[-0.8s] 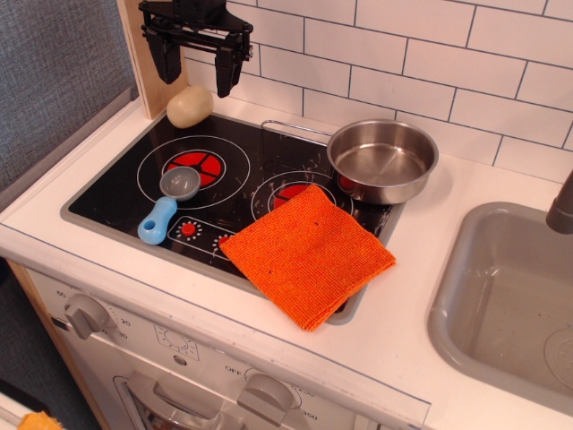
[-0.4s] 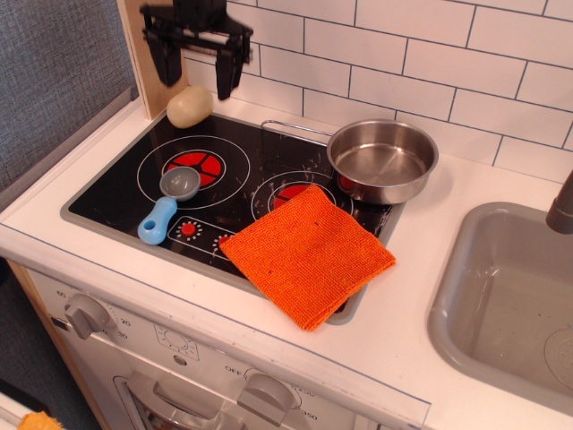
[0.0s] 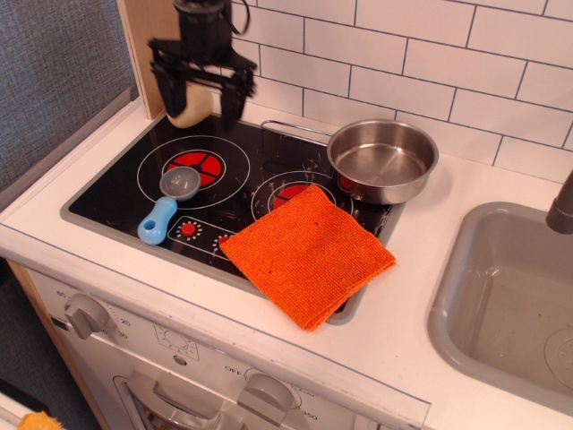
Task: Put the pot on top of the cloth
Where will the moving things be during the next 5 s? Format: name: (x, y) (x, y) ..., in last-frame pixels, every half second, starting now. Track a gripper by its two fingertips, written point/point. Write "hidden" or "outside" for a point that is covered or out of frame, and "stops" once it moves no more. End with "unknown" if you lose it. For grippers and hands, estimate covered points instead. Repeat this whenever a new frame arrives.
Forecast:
steel pot with wire handle: (378, 160) (378, 160) (378, 160) (377, 163) (377, 163) (355, 160) (339, 155) (334, 147) (318, 156) (267, 190) (238, 212)
grey scoop with blue handle: (168, 203) (168, 203) (168, 203) (168, 203) (168, 203) (168, 203) (168, 203) (168, 203) (168, 203) (137, 200) (104, 199)
black robot gripper: (176, 116)/(228, 130) (264, 132)/(318, 157) (341, 146)/(395, 176) (378, 182)/(430, 217) (389, 185)/(415, 200) (381, 179)/(397, 190) (370, 162)/(380, 170) (354, 129)/(363, 135) (327, 125)/(335, 132) (282, 176)/(293, 184) (265, 214)/(276, 222)

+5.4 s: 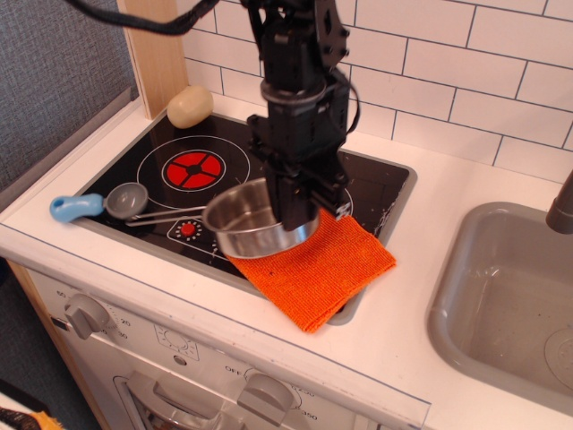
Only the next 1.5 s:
steel pot with wire handle: (256, 218) (304, 219) (309, 231) (311, 236)
black robot gripper: (282, 219)/(294, 228) (323, 215)/(334, 223) (297, 194)/(327, 214) (250, 161)/(302, 193)

